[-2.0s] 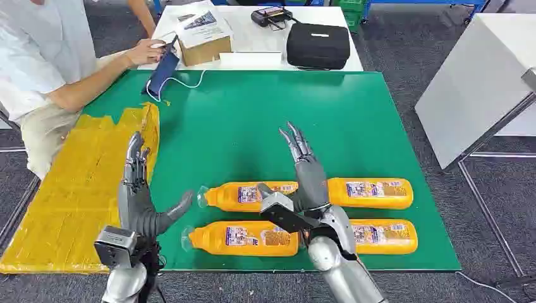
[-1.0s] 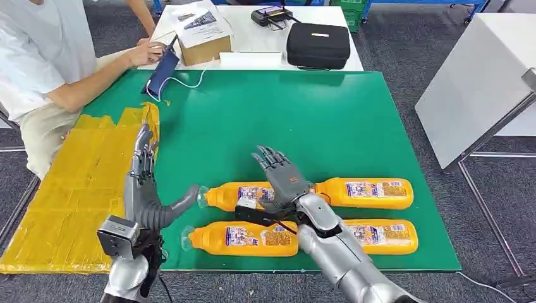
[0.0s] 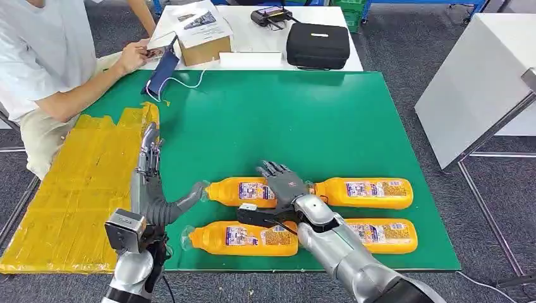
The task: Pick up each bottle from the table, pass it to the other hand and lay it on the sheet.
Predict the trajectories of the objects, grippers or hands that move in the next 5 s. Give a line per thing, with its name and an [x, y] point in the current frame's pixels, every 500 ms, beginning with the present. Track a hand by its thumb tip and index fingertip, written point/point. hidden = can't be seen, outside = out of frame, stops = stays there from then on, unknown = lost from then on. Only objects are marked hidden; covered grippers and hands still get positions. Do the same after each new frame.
orange detergent bottle: [254, 192] [255, 188] [255, 185] [246, 176] [237, 168] [231, 168] [227, 172] [224, 174] [195, 149] [165, 135] [146, 148]
left robot hand: [203, 184]/[153, 124] [205, 180]/[157, 123] [207, 182]/[160, 126] [222, 189]/[178, 135] [236, 197]/[196, 144] [240, 201]/[202, 149] [237, 196]/[205, 146] [234, 189]/[213, 138] [214, 162]/[175, 130] [184, 153]/[178, 109] [165, 165]/[172, 123]
right robot hand: [264, 210]/[257, 167] [268, 208]/[263, 170] [271, 205]/[264, 170] [260, 204]/[260, 164] [249, 204]/[255, 158] [242, 206]/[252, 159] [239, 209]/[248, 163] [236, 211]/[245, 165] [239, 199]/[266, 142] [246, 187]/[289, 124] [249, 185]/[295, 119]

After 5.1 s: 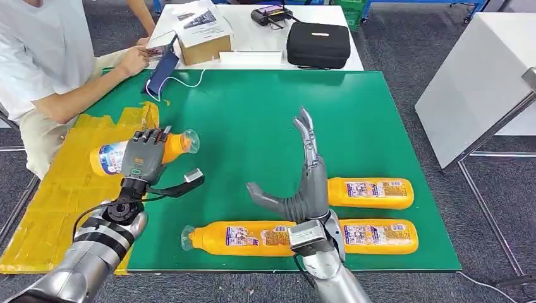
orange detergent bottle: [143, 152] [140, 171] [136, 172] [136, 176] stops
orange detergent bottle: [243, 239] [243, 239] [243, 239] [243, 239] [243, 239] [243, 237] [246, 227] [248, 221] [249, 217] [251, 210] [252, 209]
left robot hand: [162, 168]/[169, 127] [156, 186]/[165, 149] [153, 186]/[160, 152] [159, 188]/[158, 150] [178, 185]/[150, 137] [160, 182]/[135, 134] [160, 180]/[137, 136] [170, 187]/[138, 141] [170, 192]/[136, 146] stops
right robot hand: [249, 185]/[295, 119] [245, 188]/[288, 121] [236, 192]/[275, 122] [231, 199]/[262, 129] [221, 222]/[221, 161] [226, 246]/[199, 201] [242, 248]/[214, 208] [250, 246]/[225, 206] [257, 236]/[236, 195] [267, 226]/[251, 183] [272, 224]/[258, 179]

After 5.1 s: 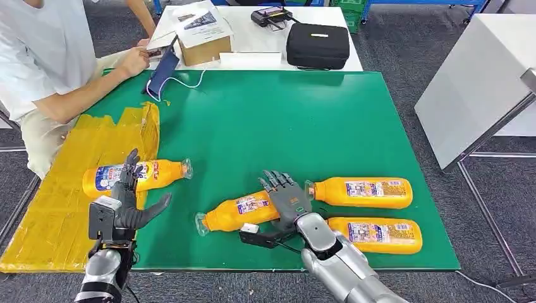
orange detergent bottle: [137, 177] [137, 177] [137, 177] [137, 177] [120, 164] [63, 105] [107, 73] stops
orange detergent bottle: [252, 208] [253, 204] [254, 199] [265, 183] [283, 156] [260, 162] [207, 181] [188, 184] [183, 177] [179, 171] [162, 172]
left robot hand: [170, 196]/[137, 150] [171, 195]/[139, 150] [171, 194]/[142, 149] [180, 197]/[154, 149] [202, 207]/[180, 149] [221, 217]/[203, 150] [224, 215]/[207, 147] [219, 211]/[207, 154] [215, 198]/[203, 163] [200, 187]/[188, 156] [166, 189]/[162, 155]
right robot hand: [273, 223]/[259, 178] [274, 220]/[263, 178] [275, 216]/[267, 178] [283, 204]/[284, 169] [292, 185]/[308, 152] [266, 194]/[284, 159] [226, 215]/[233, 172] [214, 221]/[212, 172] [208, 218]/[206, 167] [218, 213]/[227, 157] [243, 204]/[267, 142]
human hand on the left: [143, 48]/[149, 55] [144, 48]/[150, 55] [144, 48]/[151, 55] [128, 66]/[135, 73] [92, 105]/[100, 116] [91, 116]/[108, 127] [110, 92]/[123, 98] [120, 66]/[127, 72] [148, 45]/[155, 52] stops

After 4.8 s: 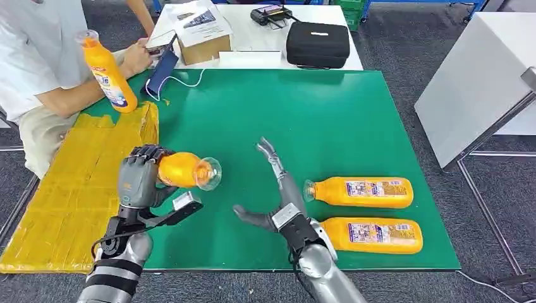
orange detergent bottle: [174, 169] [143, 177] [131, 181] [150, 174] [158, 173] stops
left robot hand: [178, 186]/[172, 152] [149, 193]/[149, 159] [138, 198]/[139, 163] [145, 196]/[148, 156] [147, 198]/[146, 157] [145, 205]/[132, 164] [143, 207]/[106, 166] [134, 197]/[86, 146] [151, 195]/[106, 139] [167, 194]/[126, 134] [177, 192]/[140, 130]
right robot hand: [235, 208]/[257, 146] [255, 198]/[282, 137] [261, 194]/[288, 133] [266, 190]/[291, 131] [279, 187]/[299, 131] [295, 186]/[311, 135] [322, 196]/[333, 152] [379, 209]/[388, 166] [393, 207]/[397, 163] [379, 201]/[374, 156] [376, 201]/[365, 162]

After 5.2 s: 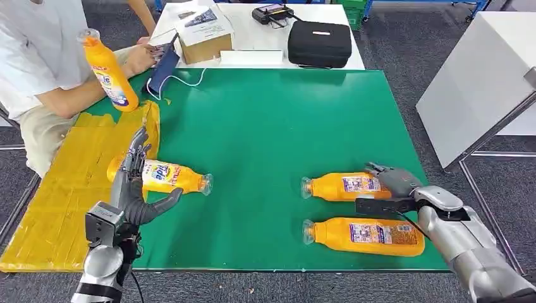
orange detergent bottle: [356, 187] [344, 164] [331, 142] [312, 127] [262, 143] [212, 158] [210, 161] [201, 154] [169, 154] [126, 162] [101, 179]
left robot hand: [180, 190]/[144, 128] [191, 190]/[160, 127] [203, 189]/[176, 126] [214, 189]/[192, 124] [223, 187]/[204, 120] [232, 185]/[216, 116] [231, 184]/[224, 131] [221, 173]/[197, 129] [186, 171]/[163, 130] [140, 179]/[137, 138] [114, 194]/[124, 156]
right robot hand: [377, 202]/[365, 168] [360, 186]/[362, 149] [342, 169]/[358, 131] [319, 161]/[344, 119] [273, 181]/[291, 137] [226, 201]/[237, 154] [222, 201]/[233, 156] [226, 208]/[238, 154] [252, 205]/[272, 146] [289, 193]/[322, 135] [316, 183]/[359, 127]
human hand on the left: [149, 45]/[158, 50] [149, 45]/[158, 50] [148, 45]/[157, 50] [148, 45]/[157, 50] [149, 45]/[157, 50] [149, 45]/[157, 50] [148, 45]/[156, 52] [147, 41]/[155, 50] [148, 40]/[156, 50] [148, 43]/[156, 52] [119, 52]/[126, 60]

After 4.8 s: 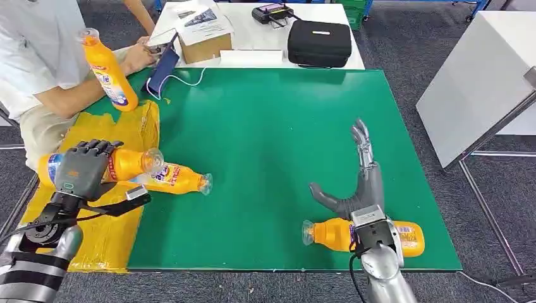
orange detergent bottle: [158, 175] [158, 175] [158, 175] [162, 164] [162, 167] [162, 163] [158, 177] [160, 171] [161, 172] [123, 156] [69, 75]
orange detergent bottle: [100, 167] [102, 196] [124, 205] [141, 195] [142, 197] [142, 193] [141, 211] [142, 202] [141, 203] [104, 187] [66, 101]
left robot hand: [113, 183]/[121, 143] [116, 210]/[127, 174] [134, 222]/[146, 187] [160, 213]/[172, 172] [163, 213]/[175, 169] [178, 199]/[150, 137] [175, 218]/[143, 151] [180, 210]/[150, 146] [190, 207]/[158, 144] [191, 207]/[163, 143] [195, 206]/[170, 140]
right robot hand: [312, 186]/[353, 128] [323, 180]/[368, 125] [322, 179]/[367, 124] [319, 178]/[363, 125] [319, 178]/[363, 125] [317, 191]/[353, 135] [318, 249]/[313, 197] [338, 269]/[323, 217] [370, 253]/[357, 201] [391, 247]/[381, 196] [398, 250]/[387, 204]
human hand on the left: [148, 44]/[157, 53] [76, 64]/[81, 71] [42, 122]/[51, 134] [41, 111]/[49, 121] [149, 42]/[162, 49] [151, 41]/[165, 46] [131, 44]/[136, 34] [126, 170]/[129, 149] [139, 161]/[119, 199] [115, 148]/[92, 200] [73, 99]/[77, 121]

